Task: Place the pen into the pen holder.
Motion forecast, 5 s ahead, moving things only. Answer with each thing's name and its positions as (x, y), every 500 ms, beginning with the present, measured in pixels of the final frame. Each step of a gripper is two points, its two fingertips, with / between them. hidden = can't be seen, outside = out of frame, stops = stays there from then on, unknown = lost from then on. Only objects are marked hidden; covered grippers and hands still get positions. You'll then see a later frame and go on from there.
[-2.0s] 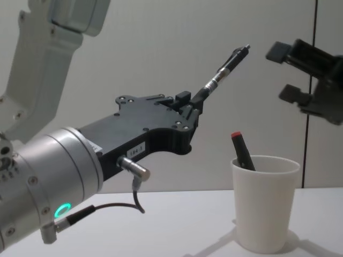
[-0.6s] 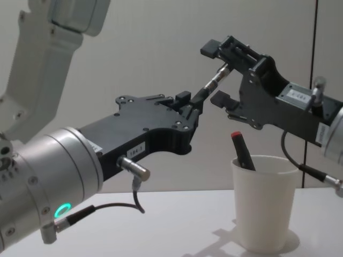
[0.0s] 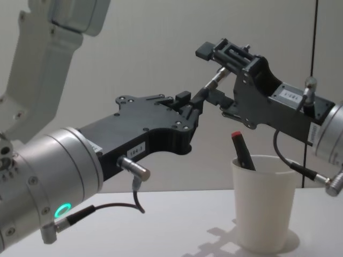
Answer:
black and silver pen: (215, 83) (215, 84) (214, 85) (215, 85) (215, 85) (214, 85) (237, 56) (266, 29) (285, 28) (303, 34) (312, 55)
left gripper: (187, 95)/(200, 101) (187, 96)/(200, 101) (187, 96)/(200, 102) (187, 95)/(201, 102) (182, 92)/(208, 102) (171, 88)/(222, 107) (167, 87)/(226, 110) stops
right gripper: (201, 53)/(211, 95) (203, 62)/(208, 87) (204, 70)/(206, 80) (205, 71)/(207, 81) (205, 72)/(207, 82) (205, 71)/(207, 81) (227, 40)/(230, 50) (257, 10)/(261, 18) (272, 6)/(277, 11) (286, 17)/(291, 16) (294, 50)/(303, 44)

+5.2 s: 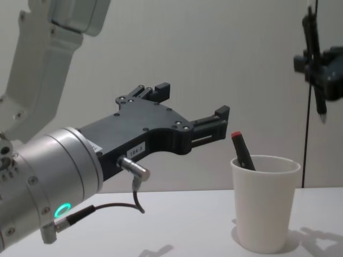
black and silver pen: (316, 64) (304, 87) (296, 92) (287, 100) (279, 107) (270, 115) (263, 183) (258, 189) stops
left gripper: (167, 87)/(226, 110) (167, 87)/(226, 110) (167, 87)/(226, 110) (167, 87)/(226, 110) (167, 87)/(226, 110) (167, 87)/(226, 110) (167, 87)/(226, 110) (167, 87)/(226, 110) (167, 87)/(226, 110) (146, 99)/(199, 118) (132, 106)/(184, 123)
right gripper: (297, 64)/(307, 57) (286, 88)/(295, 80) (279, 93)/(288, 86) (270, 100)/(279, 92) (262, 106)/(271, 99) (254, 112)/(262, 106) (246, 119)/(267, 106) (243, 118)/(280, 96) (317, 101)/(342, 85) (307, 117)/(342, 104) (301, 130)/(342, 119)

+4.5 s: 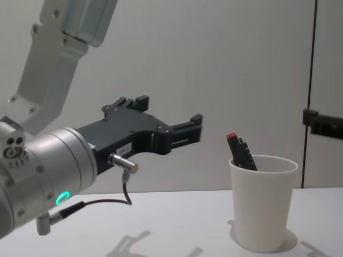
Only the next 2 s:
left gripper: (146, 99)/(199, 118) (132, 106)/(184, 123) (122, 111)/(171, 126) stops
right gripper: (307, 117)/(342, 104) (301, 130)/(342, 119) (296, 140)/(342, 132) stops

